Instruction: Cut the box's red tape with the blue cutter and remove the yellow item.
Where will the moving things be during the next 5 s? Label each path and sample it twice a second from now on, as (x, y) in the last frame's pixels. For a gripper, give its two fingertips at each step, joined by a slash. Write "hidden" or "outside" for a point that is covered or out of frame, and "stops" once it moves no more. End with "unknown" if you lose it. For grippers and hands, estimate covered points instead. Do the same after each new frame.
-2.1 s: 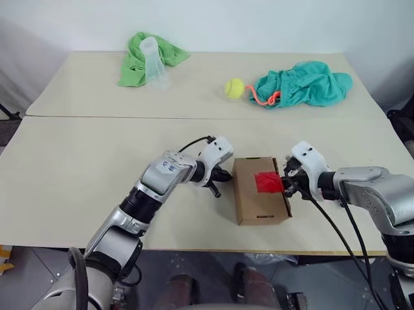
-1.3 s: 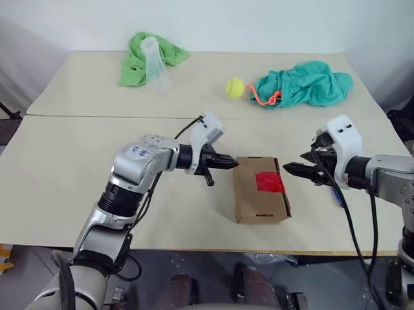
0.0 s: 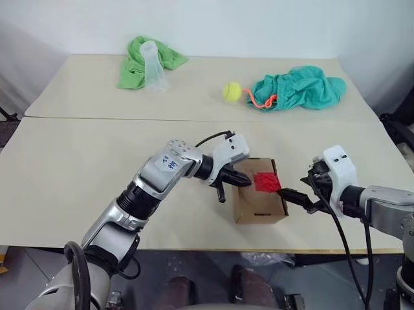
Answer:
cardboard box with red tape: (259, 191) (262, 191) (265, 192) (269, 194) (270, 194) (280, 191) (299, 184) (277, 183) (261, 186) stops
left gripper: (252, 184)/(250, 181) (253, 187)/(251, 183) (253, 189)/(251, 186) (255, 191)/(253, 187) (256, 191)/(254, 188) (252, 192)/(250, 189) (241, 194)/(239, 191) (259, 150)/(256, 147) (254, 172)/(252, 169) (252, 176)/(250, 173) (252, 180)/(250, 176)
right gripper: (277, 191)/(300, 180) (279, 192)/(303, 181) (283, 194)/(307, 183) (293, 205)/(318, 198) (289, 211)/(307, 203) (298, 210)/(315, 202) (316, 203)/(333, 198) (292, 203)/(307, 190) (278, 202)/(290, 186) (276, 206)/(293, 192) (284, 210)/(304, 200)

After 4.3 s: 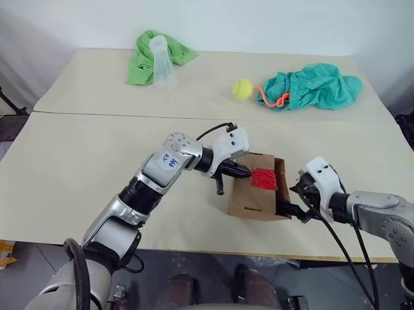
cardboard box with red tape: (259, 187) (261, 187) (262, 190) (262, 190) (254, 188) (257, 187) (267, 180) (280, 171) (285, 169) (283, 166) (284, 170)
left gripper: (252, 175)/(250, 172) (253, 178)/(251, 174) (252, 183)/(250, 180) (251, 183)/(249, 180) (242, 183)/(240, 180) (243, 184)/(241, 180) (249, 180)/(247, 177) (249, 174)/(247, 171) (270, 153)/(267, 148) (285, 155)/(282, 151) (267, 160)/(264, 157)
right gripper: (274, 205)/(289, 189) (278, 207)/(298, 198) (294, 215)/(314, 203) (288, 198)/(310, 190) (272, 196)/(282, 194) (272, 190)/(279, 189) (281, 175)/(286, 173) (295, 159)/(300, 157) (299, 155)/(304, 153) (294, 152)/(300, 155) (309, 161)/(312, 167)

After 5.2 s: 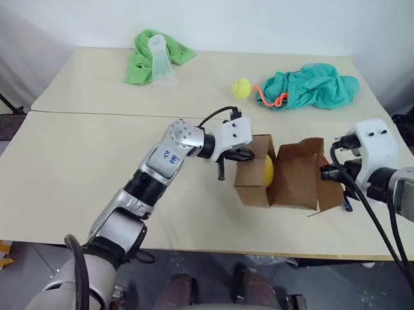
cardboard box with red tape: (285, 174) (277, 180) (274, 177) (282, 172) (283, 172) (283, 172) (283, 172) (283, 173) (275, 176) (272, 173) (271, 172)
yellow soft toy: (261, 171) (250, 176) (250, 174) (252, 174) (252, 174) (252, 174) (252, 175) (252, 172) (264, 151) (221, 101) (157, 155)
left gripper: (255, 157)/(252, 154) (229, 179)/(227, 176) (229, 179)/(227, 176) (228, 178)/(226, 175) (217, 164)/(215, 161) (254, 144)/(250, 130) (261, 190)/(259, 168) (257, 184)/(257, 171) (270, 153)/(268, 145) (228, 98)/(224, 91) (166, 154)/(158, 146)
right gripper: (320, 169)/(322, 175) (309, 176)/(310, 181) (296, 175)/(300, 177) (294, 171)/(319, 163) (315, 162)/(345, 147) (318, 188)/(342, 162) (320, 199)/(350, 174) (322, 203)/(356, 180) (328, 200)/(362, 174) (342, 170)/(371, 139) (323, 167)/(337, 137)

